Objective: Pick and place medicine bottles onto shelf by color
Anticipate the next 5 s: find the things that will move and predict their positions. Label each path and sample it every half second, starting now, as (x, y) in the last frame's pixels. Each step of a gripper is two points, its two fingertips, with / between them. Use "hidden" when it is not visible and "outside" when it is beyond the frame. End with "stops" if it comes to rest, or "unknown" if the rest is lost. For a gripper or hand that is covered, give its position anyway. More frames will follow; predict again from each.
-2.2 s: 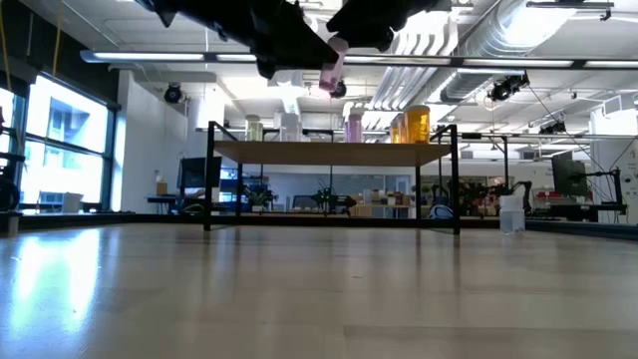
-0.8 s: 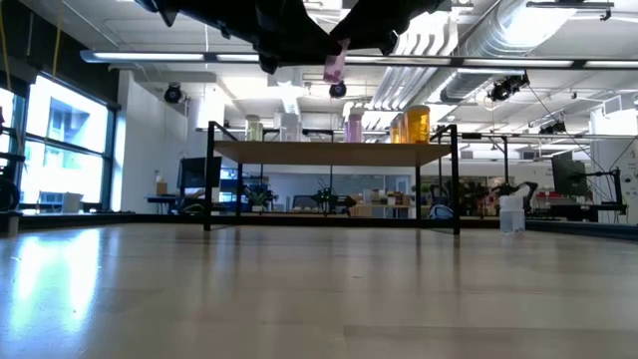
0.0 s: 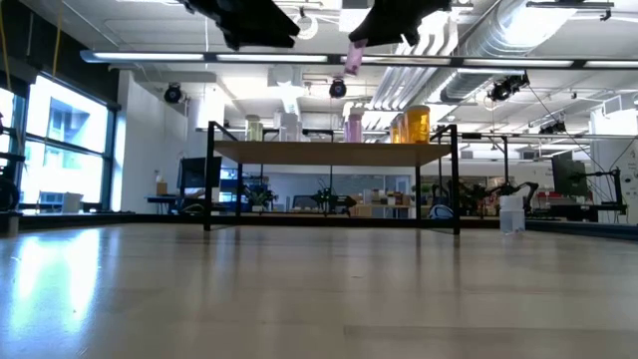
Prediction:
pink medicine bottle: (356, 53) (357, 87) (356, 111) (356, 119) (357, 127) stops
robot's left gripper: (296, 45)/(301, 35) (274, 44)/(279, 34) (274, 67)/(280, 57) (275, 66)/(280, 55) (276, 63)/(282, 52) (276, 63)/(282, 52) (276, 63)/(282, 52) (276, 63)/(282, 52) stops
robot's right gripper: (351, 41)/(354, 45) (349, 79)/(353, 84) (349, 104)/(354, 108) (349, 114)/(354, 118) (350, 116)/(356, 120) (349, 115)/(358, 121) (346, 99)/(355, 105) (359, 80)/(367, 87) (399, 79)/(407, 83) (456, 83)/(467, 90) (501, 110)/(515, 118)

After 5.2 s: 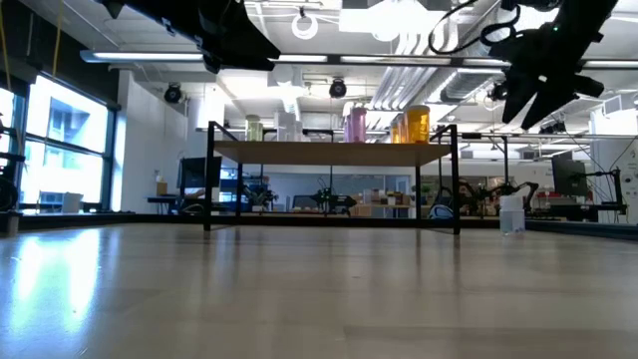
robot's right gripper: (506, 123)/(523, 129) (507, 136)/(526, 141) (513, 151)/(533, 156) (527, 174)/(548, 180) (506, 182)/(528, 189) (503, 193)/(525, 199) (498, 194)/(519, 200) (499, 194)/(521, 201) (498, 194)/(520, 200) (503, 202)/(526, 207) (506, 203)/(522, 207)

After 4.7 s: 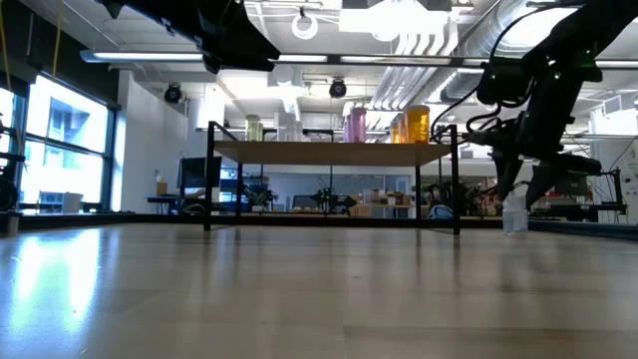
clear bottle with white cap: (514, 214) (520, 209) (514, 147) (475, 74) (410, 50) (362, 57) (328, 65) (312, 67) (308, 66) (304, 65) (288, 62)
robot's left gripper: (274, 67)/(279, 57) (274, 67)/(279, 57) (274, 67)/(279, 57) (271, 73)/(276, 63) (269, 79)/(272, 69) (287, 104)/(289, 94) (302, 106)/(303, 97) (314, 80)/(318, 66) (314, 79)/(316, 71) (311, 82)/(313, 73) (293, 78)/(294, 68)
robot's right gripper: (502, 202)/(524, 208) (509, 203)/(524, 206) (519, 146)/(532, 149) (476, 49)/(485, 57) (412, 31)/(419, 42) (357, 46)/(364, 60) (321, 49)/(327, 65) (316, 40)/(322, 57) (316, 40)/(322, 58) (310, 21)/(318, 48) outside

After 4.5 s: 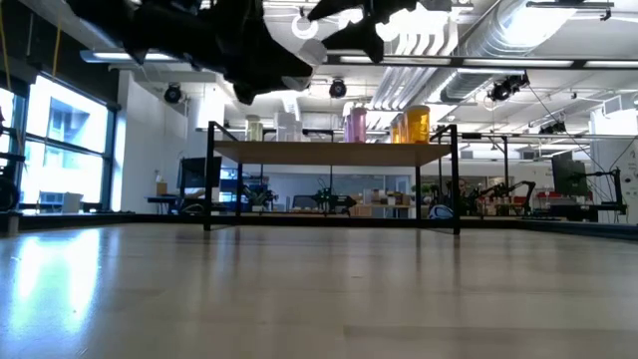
clear bottle with white cap: (304, 65) (288, 62) (279, 64) (279, 71) (279, 68) (279, 67) (280, 62) (287, 62) (293, 78) (285, 107) (277, 109)
robot's left gripper: (311, 82)/(313, 73) (293, 78)/(294, 68) (287, 83)/(290, 75) (286, 86)/(289, 79) (286, 82)/(289, 75) (286, 84)/(289, 77) (282, 94)/(288, 84) (255, 88)/(264, 79) (245, 91)/(253, 83) stops
robot's right gripper: (310, 21)/(318, 48) outside (287, 3)/(289, 24) (278, 34)/(280, 54) (278, 46)/(281, 64) (279, 52)/(281, 61) (280, 54)/(283, 63) (285, 26)/(289, 34) (290, 79)/(295, 85) (281, 99)/(287, 104) (265, 85)/(271, 90)

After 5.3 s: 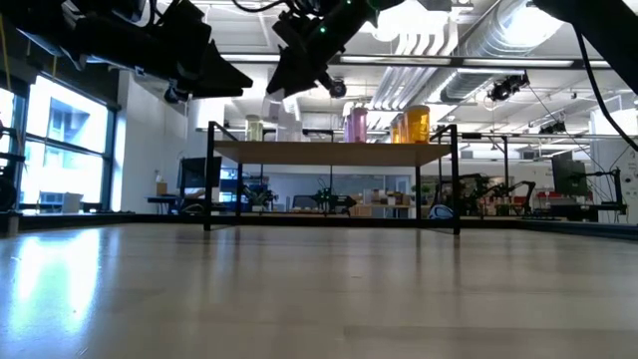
clear bottle with white cap: (272, 106) (284, 103) (291, 107) (292, 116) (291, 120) stops
robot's right gripper: (270, 91)/(276, 96) (278, 96)/(285, 100) (288, 91)/(294, 97) (285, 108)/(291, 113) (288, 114)/(294, 118) (284, 112)/(295, 119) (294, 92)/(304, 100) (324, 91)/(330, 99) (369, 88)/(372, 93) (430, 82)/(438, 89) (492, 75)/(501, 89)

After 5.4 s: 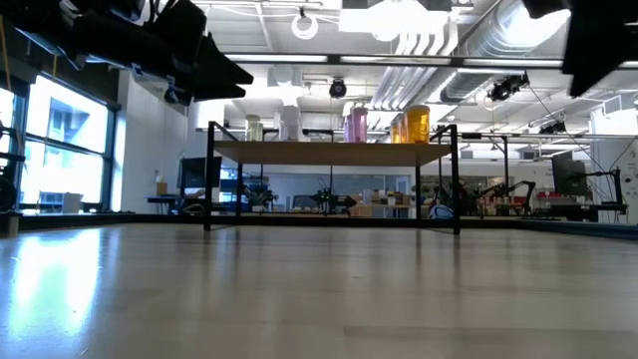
robot's left gripper: (246, 93)/(253, 81) (246, 93)/(253, 81) (246, 93)/(253, 81) (246, 93)/(254, 80) (246, 94)/(254, 80) (246, 94)/(254, 80) (246, 94)/(253, 81) (246, 94)/(253, 81) (247, 93)/(254, 79) (245, 105)/(244, 88) (242, 94)/(232, 74)
robot's right gripper: (564, 77)/(571, 96) outside outside outside outside outside outside outside outside (635, 191)/(626, 196) (425, 149)/(424, 157)

